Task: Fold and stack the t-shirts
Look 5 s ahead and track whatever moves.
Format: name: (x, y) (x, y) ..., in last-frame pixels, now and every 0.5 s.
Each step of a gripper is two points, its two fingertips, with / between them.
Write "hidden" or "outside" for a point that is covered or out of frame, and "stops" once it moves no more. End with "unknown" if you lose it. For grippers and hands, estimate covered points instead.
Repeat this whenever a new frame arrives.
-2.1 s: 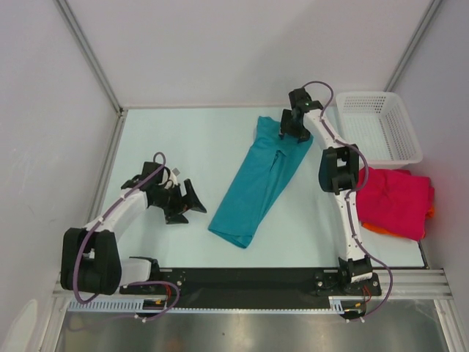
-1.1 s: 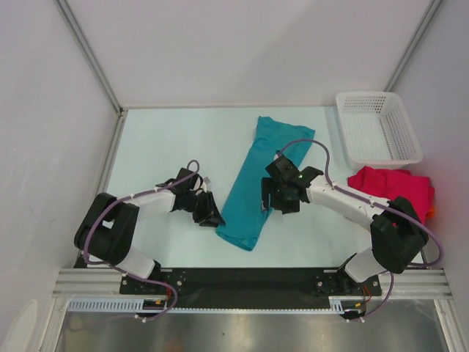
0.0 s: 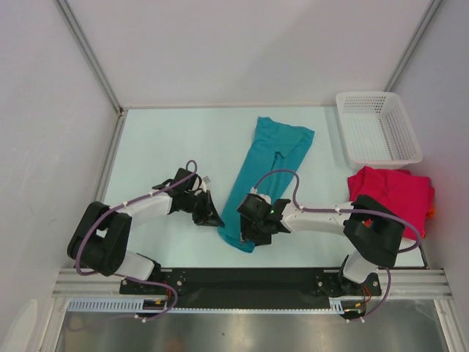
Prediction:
robot's left gripper: (224, 225)/(224, 225) (222, 226)/(222, 226) (224, 218)/(224, 218) (245, 182)/(245, 182) (245, 178)/(249, 175) (233, 189)/(249, 178) (229, 200)/(245, 190) stops
robot's right gripper: (241, 243)/(254, 244) (246, 252)/(246, 252) (254, 238)/(254, 238) (272, 206)/(272, 206) (280, 190)/(281, 190) (280, 191)/(291, 192) (274, 185)/(286, 185) (274, 197)/(285, 197) (282, 169)/(291, 170) (282, 170)/(293, 170) (276, 216)/(287, 216)

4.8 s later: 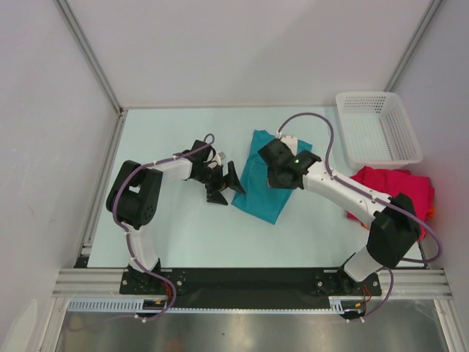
teal t-shirt: (270, 175) (270, 175) (271, 175) (271, 175) (272, 175) (271, 175) (261, 182) (252, 188) (254, 180) (256, 176) (258, 170)
robot's left gripper: (228, 203)/(245, 193) (230, 203)/(246, 193) (232, 202)/(247, 192) (236, 202)/(246, 195) (238, 202)/(251, 193) (240, 202)/(240, 202) (232, 212)/(232, 212) (222, 222)/(222, 222) (233, 180)/(233, 180) (236, 169)/(236, 169) (241, 154)/(241, 154)
robot's right gripper: (274, 183)/(285, 184) (275, 220)/(285, 220) (271, 218)/(281, 219) (268, 215)/(279, 215) (270, 219)/(280, 219) (272, 222)/(282, 222) (273, 223)/(273, 223) (269, 231)/(269, 231) (277, 188)/(277, 188) (282, 170)/(282, 170) (286, 157)/(286, 157)

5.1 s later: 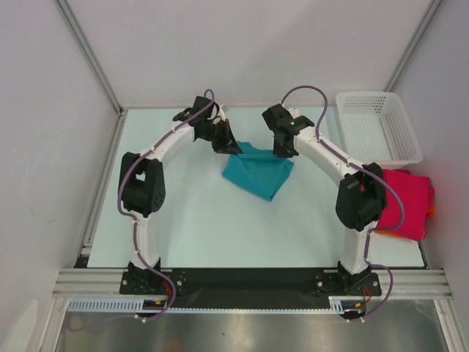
robot's left gripper: (241, 153)/(241, 153) (244, 150)/(245, 150) (230, 154)/(244, 143) (225, 169)/(240, 159) (221, 179)/(236, 170) (217, 184)/(233, 175) (216, 205)/(231, 194) (233, 195)/(238, 178) (246, 190)/(251, 172) (248, 194)/(253, 173) (259, 186)/(263, 165)
robot's right gripper: (286, 156)/(286, 156) (288, 157)/(288, 157) (289, 157)/(299, 157) (272, 153)/(282, 153) (262, 159)/(272, 158) (272, 143)/(282, 143) (269, 152)/(280, 152) (258, 194)/(270, 193) (280, 191)/(294, 192) (289, 187)/(306, 188) (293, 175)/(310, 177)

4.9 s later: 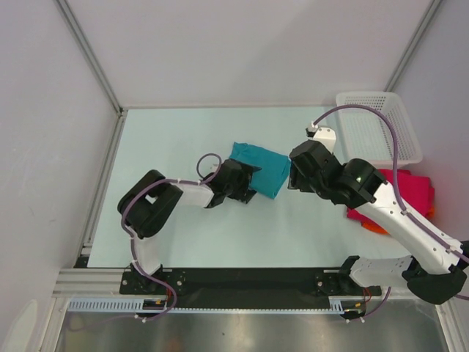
teal t-shirt: (259, 169) (264, 158) (284, 169) (290, 183) (285, 186) (281, 189) (273, 195) (273, 195) (273, 195) (271, 193) (266, 193)
robot's left gripper: (256, 190)/(260, 169) (267, 168)/(267, 168) (298, 178)/(298, 178) (292, 181)/(292, 181) (285, 195)/(285, 195) (271, 204)/(271, 204) (264, 203)/(264, 203) (263, 203)/(263, 203) (264, 201)/(264, 201) (263, 199)/(263, 199) (258, 198)/(258, 198)
robot's right gripper: (292, 177)/(309, 178) (296, 173)/(313, 175) (307, 176)/(324, 178) (295, 205)/(316, 209) (284, 203)/(304, 208) (288, 201)/(308, 206) (290, 186)/(308, 191) (283, 186)/(300, 189) (278, 183)/(295, 187) (266, 178)/(280, 183) (269, 184)/(269, 184)

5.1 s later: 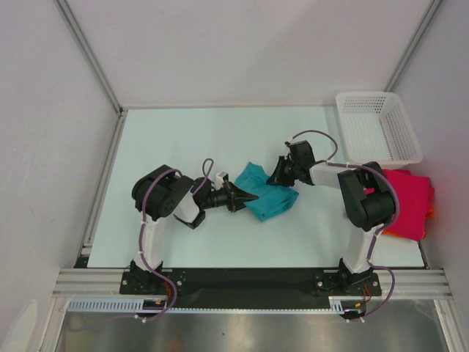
teal t-shirt: (265, 193) (304, 190) (339, 201) (355, 210) (355, 210) (355, 210) (364, 206) (376, 200) (383, 197) stops
robot's left gripper: (258, 198)/(258, 198) (282, 192)/(282, 192) (332, 208)/(332, 208) (346, 214)/(346, 214) (347, 214)/(348, 212) (333, 226)/(336, 216) (296, 204)/(297, 193) (290, 202)/(291, 192) (286, 199)/(287, 189) stops
robot's right gripper: (269, 185)/(269, 185) (295, 181)/(295, 181) (337, 183)/(337, 183) (355, 189)/(355, 189) (364, 182)/(364, 182) (368, 186)/(368, 186) (377, 188)/(377, 188) (400, 178)/(400, 178) (415, 169)/(415, 169) (404, 172)/(416, 180) (396, 169)/(409, 178)

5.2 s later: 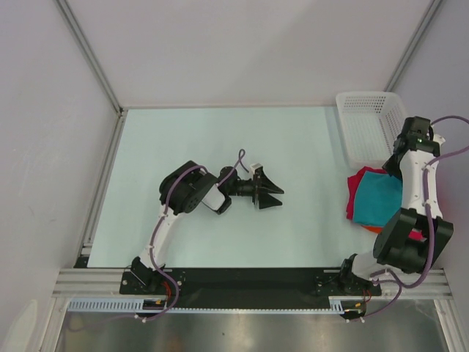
teal t-shirt: (385, 200) (387, 201) (388, 201) (389, 202) (391, 202) (393, 202) stops
robot's left gripper: (282, 202)/(283, 191) (280, 203)/(281, 193) (278, 204)/(279, 193) (273, 208)/(274, 197) (271, 208)/(273, 197) (269, 210)/(271, 199) (270, 191)/(270, 179) (246, 123)/(253, 113) (178, 120)/(204, 117) (155, 147)/(180, 141) (156, 153)/(181, 147)
robot's right gripper: (394, 175)/(406, 184) (408, 187)/(418, 197) (402, 159)/(414, 168) (395, 162)/(408, 171) (399, 204)/(409, 213) (401, 207)/(411, 214) (378, 140)/(389, 148) (255, 180)/(268, 178) (247, 164)/(264, 163) (255, 160)/(272, 161) (256, 157)/(272, 158)

